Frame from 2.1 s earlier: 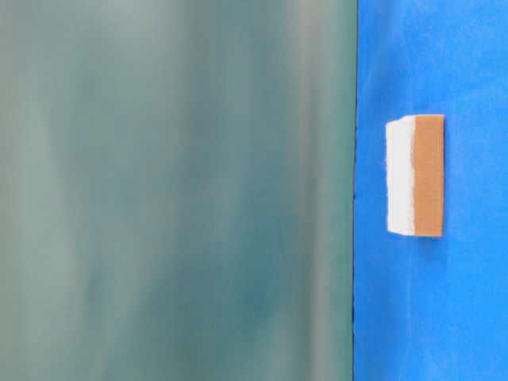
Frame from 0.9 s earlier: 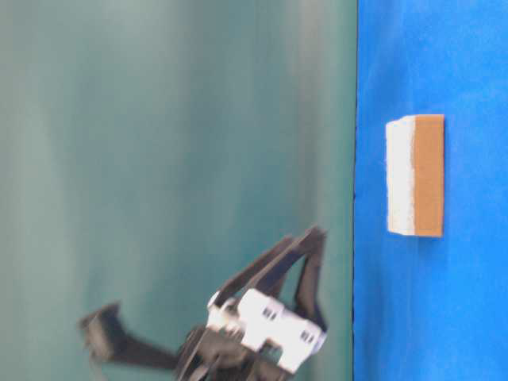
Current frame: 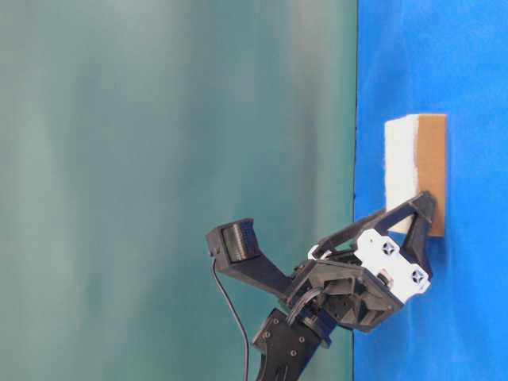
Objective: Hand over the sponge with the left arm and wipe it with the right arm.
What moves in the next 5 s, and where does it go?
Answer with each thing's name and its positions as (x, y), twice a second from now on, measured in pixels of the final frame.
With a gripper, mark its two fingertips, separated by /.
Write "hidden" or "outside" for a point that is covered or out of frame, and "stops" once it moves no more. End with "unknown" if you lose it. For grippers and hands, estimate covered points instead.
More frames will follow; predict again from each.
orange and white sponge: (416, 175) (405, 176) (355, 181) (292, 189) (296, 191) (299, 193) (303, 195) (316, 199) (322, 196) (330, 184) (351, 173)
left gripper: (431, 195)/(395, 205) (419, 200)/(397, 205) (362, 209)/(348, 212) (304, 225)/(294, 226) (308, 227)/(299, 228) (311, 229)/(302, 229) (313, 230)/(303, 231) (314, 232)/(305, 232) (298, 251)/(289, 251) (261, 293)/(255, 291) (231, 368)/(220, 362)
right gripper: outside outside outside outside (186, 48)/(194, 44) (248, 162)/(256, 155) (271, 170)/(277, 165) (318, 180)/(313, 173) (321, 173)/(322, 169) (329, 158)/(329, 155) (352, 149)/(348, 146)

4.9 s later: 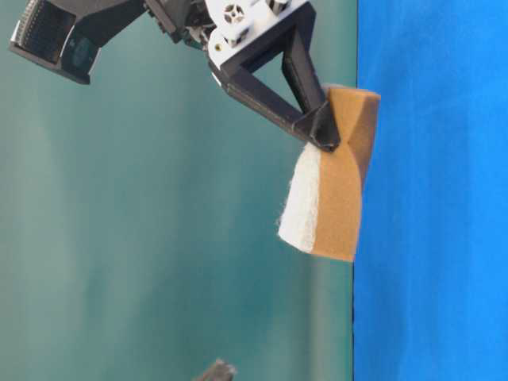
orange and white sponge: (332, 173) (407, 173) (506, 175) (473, 173) (439, 172) (442, 169) (453, 167) (434, 159) (455, 173) (505, 202) (476, 174)
left gripper: (231, 368)/(220, 361) (232, 371)/(220, 365) (229, 369)/(217, 363) (230, 369)/(218, 362) (230, 368)/(218, 362) (233, 367)/(222, 361) (237, 366)/(227, 360) (240, 365)/(229, 359) (240, 365)/(230, 359) (245, 364)/(233, 357) (246, 364)/(233, 357)
right gripper: (333, 148)/(332, 146) (407, 149)/(397, 148) (505, 154)/(489, 152) (472, 155)/(459, 153) (439, 156)/(429, 154) (441, 154)/(430, 152) (450, 150)/(439, 149) (432, 145)/(423, 143) (467, 152)/(453, 149) (506, 151)/(506, 149) (475, 155)/(464, 152)

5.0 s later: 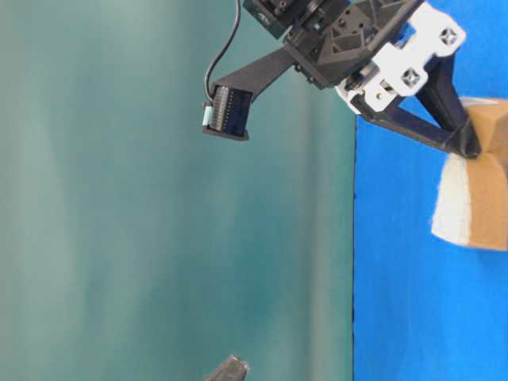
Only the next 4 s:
left gripper: (246, 364)/(233, 357) (246, 364)/(233, 357) (246, 364)/(233, 357) (246, 364)/(233, 357) (246, 364)/(233, 357) (235, 369)/(222, 362) (219, 376)/(206, 370) outside outside
right gripper: (475, 155)/(464, 152) (476, 155)/(464, 152) (465, 156)/(447, 152) (435, 156)/(409, 152) (359, 150)/(337, 150) (279, 133)/(268, 136) (256, 115)/(247, 121) outside outside

